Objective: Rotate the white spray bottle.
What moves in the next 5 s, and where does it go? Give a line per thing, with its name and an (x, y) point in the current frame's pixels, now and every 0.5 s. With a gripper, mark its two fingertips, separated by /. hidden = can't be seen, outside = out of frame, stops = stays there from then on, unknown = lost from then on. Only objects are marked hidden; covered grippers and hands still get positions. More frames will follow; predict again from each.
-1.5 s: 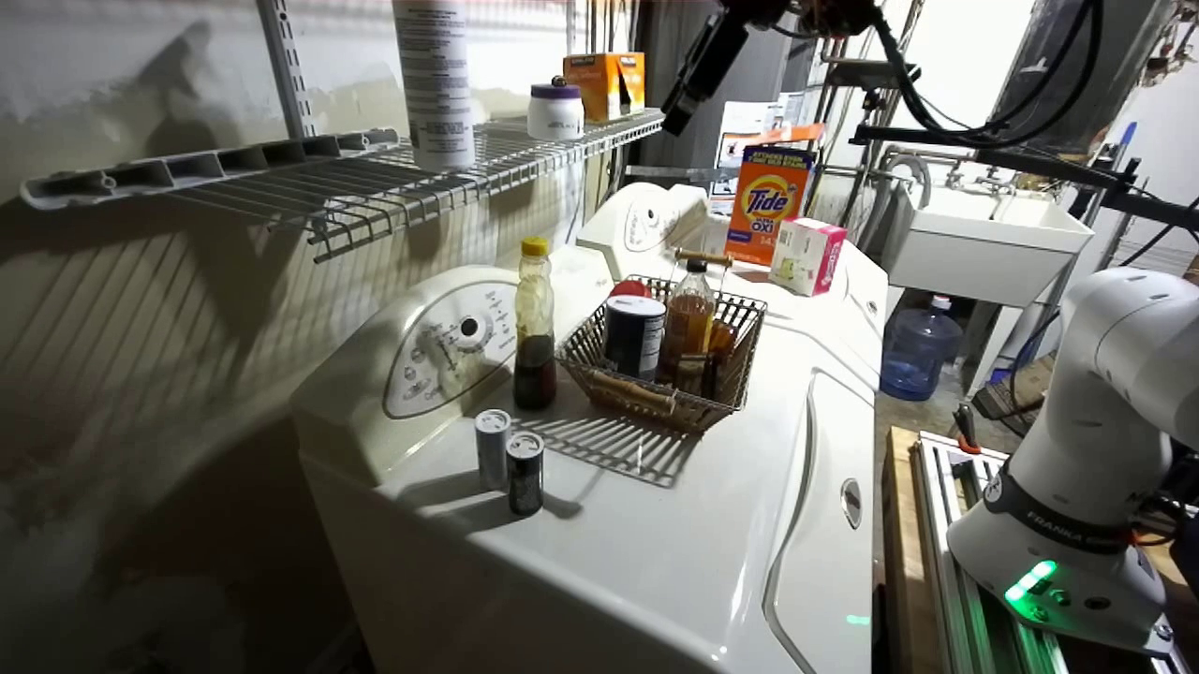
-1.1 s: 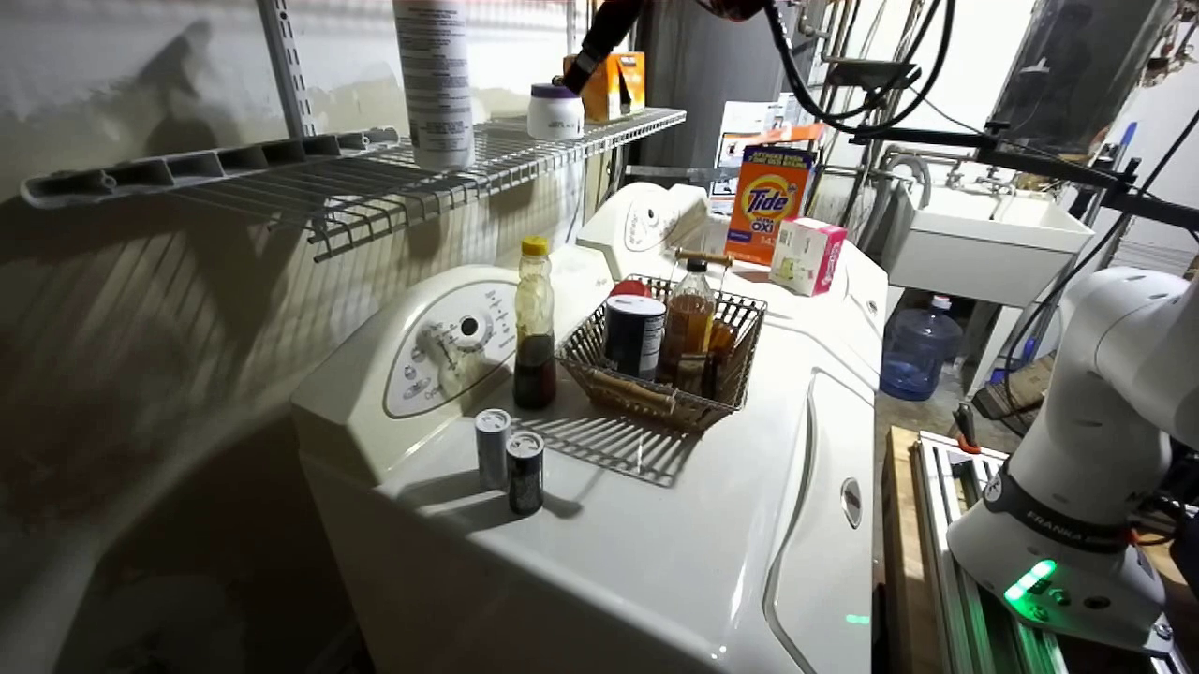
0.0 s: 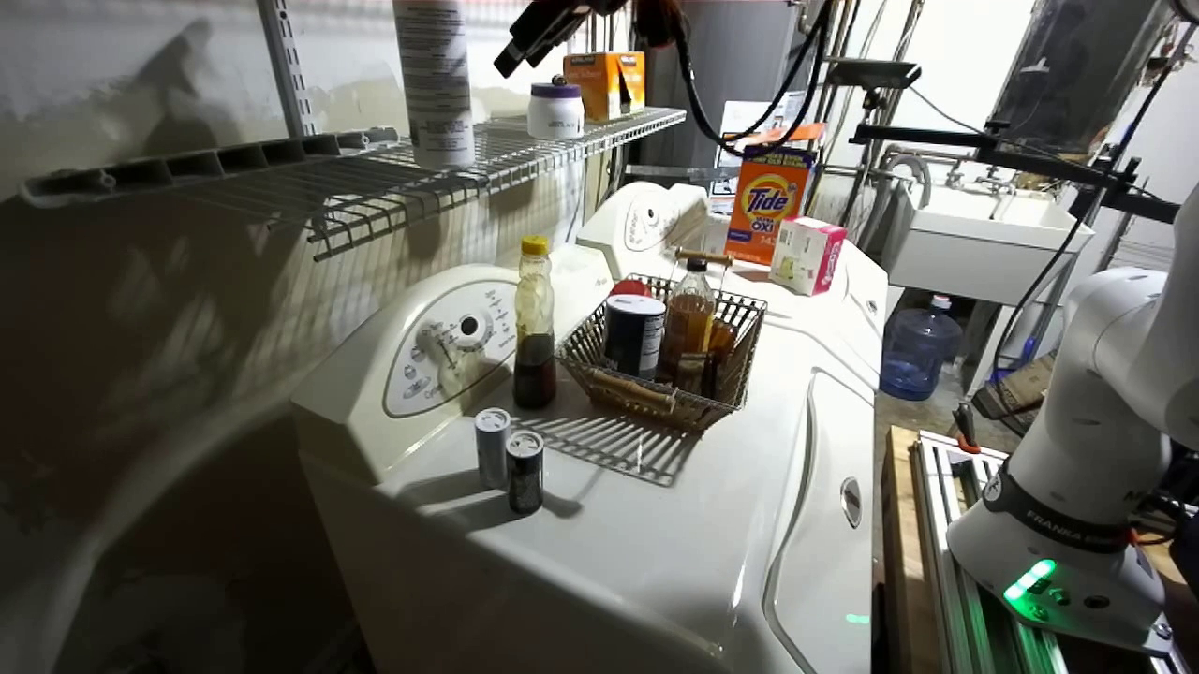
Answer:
gripper: (528, 62)/(502, 71) (495, 70)/(463, 67) (474, 62)/(442, 56) (459, 60)/(425, 53) (452, 63)/(416, 57) (444, 65)/(413, 60) (446, 66)/(422, 64) (449, 68)/(439, 68) (439, 66)/(439, 71) stops

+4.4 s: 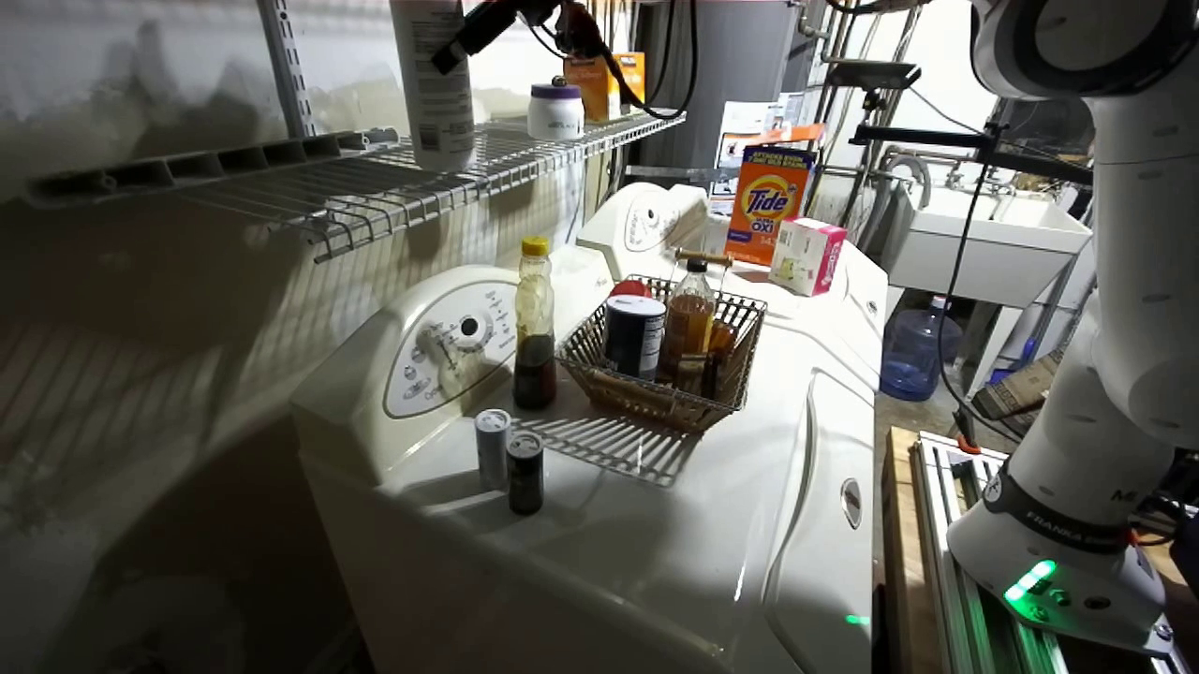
white spray bottle: (435, 80) (440, 80) (446, 81) (447, 82) (441, 82) (436, 78) (433, 71) (427, 66) (422, 67) (437, 75) (459, 82)
gripper: (437, 66)/(439, 71) (437, 65)/(441, 71) (447, 65)/(465, 74) (441, 64)/(464, 76) (435, 65)/(459, 79) (435, 81)/(454, 97) (433, 61)/(440, 69) (426, 49)/(424, 52) (414, 52)/(407, 55) (423, 51)/(433, 63) (443, 49)/(475, 68)

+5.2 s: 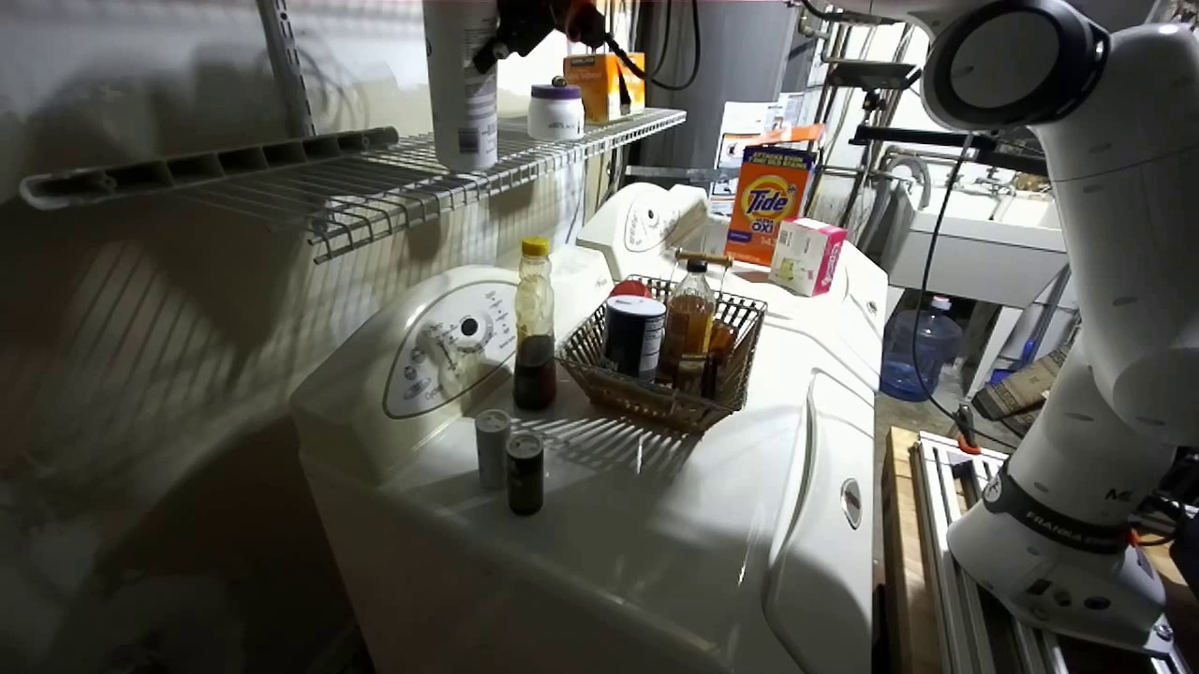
white spray bottle: (463, 82) (459, 82) (449, 81) (439, 79) stops
gripper: (442, 49)/(477, 70) (438, 50)/(473, 71) (435, 54)/(467, 72) (431, 100)/(460, 118) (437, 95)/(462, 114) (439, 91)/(462, 110) (432, 89)/(458, 113) (446, 90)/(471, 116) (456, 97)/(482, 126) (479, 69)/(501, 96) (493, 34)/(507, 54)

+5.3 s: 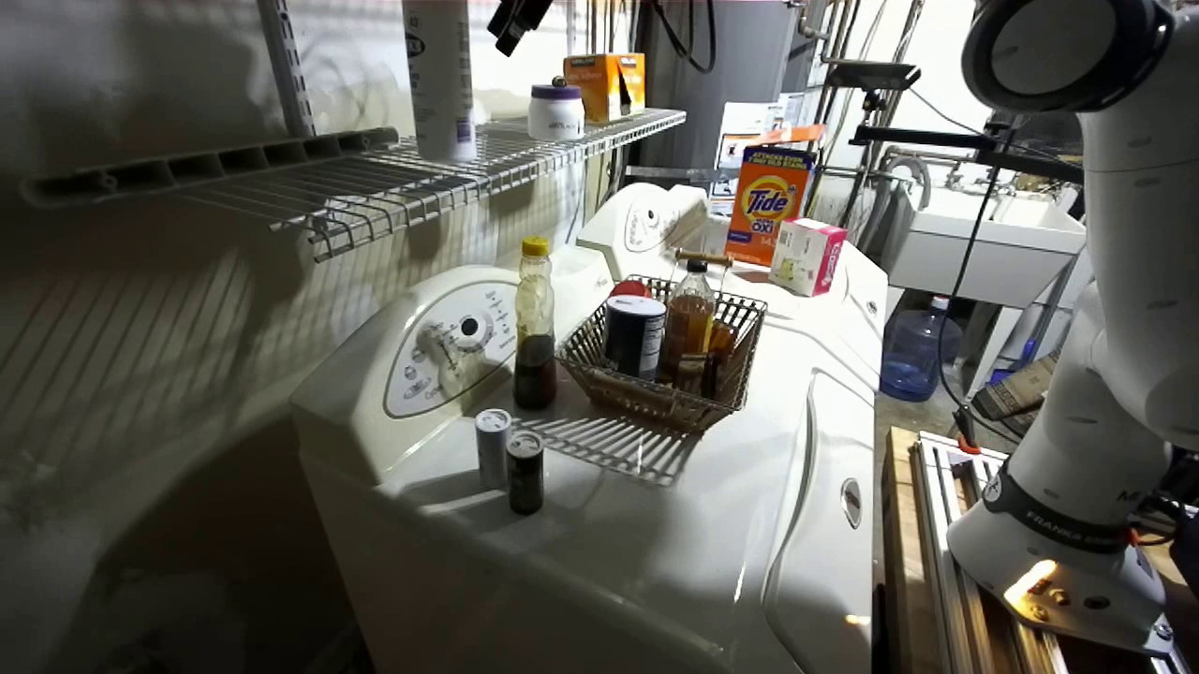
gripper: (495, 34)/(503, 51) (511, 13)/(504, 26) (521, 23)/(511, 36) (501, 11)/(491, 23) outside outside outside outside outside outside outside

